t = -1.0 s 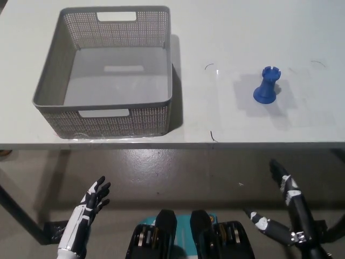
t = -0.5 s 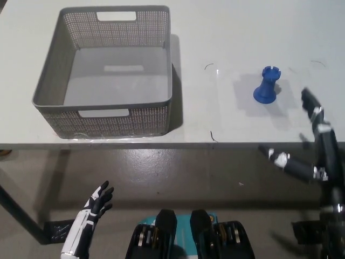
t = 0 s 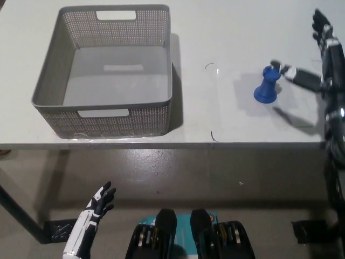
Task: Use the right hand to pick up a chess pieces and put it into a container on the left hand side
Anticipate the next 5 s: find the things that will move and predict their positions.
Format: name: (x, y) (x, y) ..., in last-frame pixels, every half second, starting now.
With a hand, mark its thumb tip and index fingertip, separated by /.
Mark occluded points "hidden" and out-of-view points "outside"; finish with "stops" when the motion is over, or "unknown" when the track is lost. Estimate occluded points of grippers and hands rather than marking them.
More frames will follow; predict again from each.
blue rook chess piece: (268, 85) (268, 85) (268, 85) (268, 85) (268, 85) (266, 86) (265, 87) (276, 94) (268, 70) (230, 6) (168, 8)
left robot hand: (101, 200)/(109, 182) (103, 200)/(111, 182) (104, 200)/(112, 182) (103, 201)/(111, 183) (100, 201)/(108, 183) (97, 200)/(105, 183) (92, 199)/(100, 181) (89, 197)/(97, 179) (88, 196)/(97, 178) (88, 195)/(96, 177) (90, 194)/(98, 175)
right robot hand: (272, 63)/(317, 9) (264, 42)/(303, 7) (249, 56)/(281, 24) (246, 68)/(276, 39) (244, 74)/(274, 45) (239, 78)/(268, 50) (251, 78)/(266, 56) (265, 79)/(268, 65) (255, 60)/(262, 38) (232, 0)/(240, 0) outside

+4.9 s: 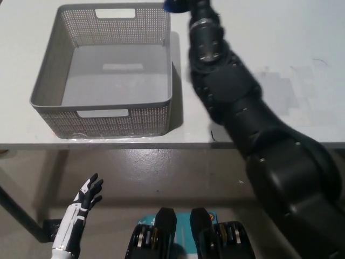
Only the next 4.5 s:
blue rook chess piece: (175, 1) (141, 35) (150, 66) (128, 106) stops
left robot hand: (88, 193)/(96, 174) (96, 197)/(104, 179) (102, 199)/(111, 180) (102, 196)/(112, 178) (102, 201)/(111, 182) (102, 202)/(111, 183) (102, 202)/(111, 184) (101, 205)/(110, 187) (100, 205)/(108, 188) (98, 202)/(106, 183)
right robot hand: outside (115, 35)/(115, 8) (133, 56)/(129, 31) (129, 69)/(136, 31) (143, 6)/(160, 0) (211, 9)/(248, 0) (266, 73)/(301, 20) (275, 157)/(302, 111) (261, 196)/(279, 161) (256, 198)/(272, 165)

